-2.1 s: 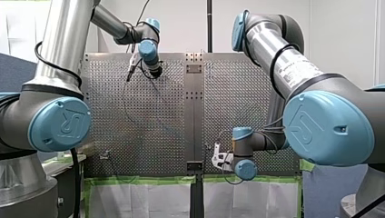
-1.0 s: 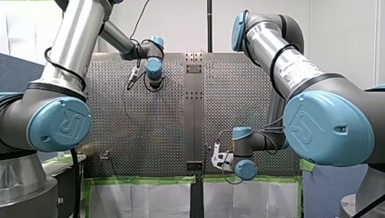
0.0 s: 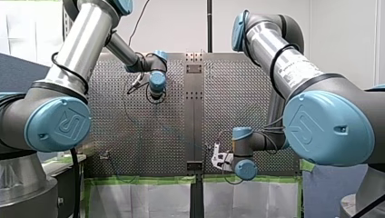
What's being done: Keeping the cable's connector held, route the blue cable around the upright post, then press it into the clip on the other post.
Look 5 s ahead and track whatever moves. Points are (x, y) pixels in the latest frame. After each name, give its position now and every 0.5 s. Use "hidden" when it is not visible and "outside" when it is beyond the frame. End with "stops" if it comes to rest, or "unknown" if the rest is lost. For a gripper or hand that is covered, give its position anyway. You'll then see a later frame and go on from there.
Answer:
robot's left gripper: (159, 95) (157, 96) (157, 109) (156, 116) (164, 127) (169, 129) (168, 129) (174, 136) (185, 147) (196, 160) (199, 159)

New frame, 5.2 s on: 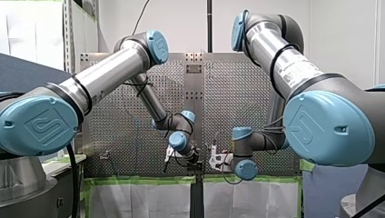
thin blue cable: (165, 131) (166, 131) (167, 132) (169, 133) (170, 134) (172, 134) (173, 135) stops
robot's left gripper: (197, 159) (196, 159) (197, 159) (198, 156) (201, 153) (201, 153) (201, 153) (202, 153) (200, 152) (200, 151) (199, 149)
robot's right gripper: (227, 157) (228, 157) (230, 156) (235, 157) (240, 154) (243, 151) (245, 150) (248, 153) (249, 153) (249, 152) (249, 149)

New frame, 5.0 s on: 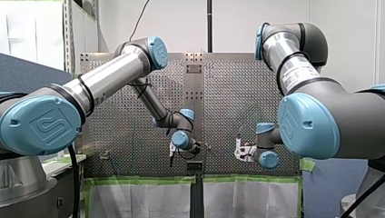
robot's left gripper: (199, 149) (197, 149) (196, 147) (196, 145) (195, 148) (199, 145) (202, 147) (209, 148) (208, 148) (206, 138) (198, 131)
robot's right gripper: (249, 149) (251, 146) (254, 145) stops

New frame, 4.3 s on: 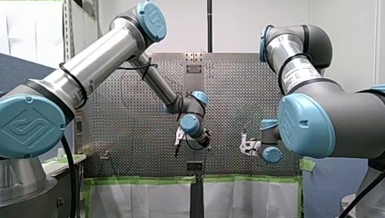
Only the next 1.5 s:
robot's left gripper: (208, 141) (201, 133) (194, 127) (187, 122)

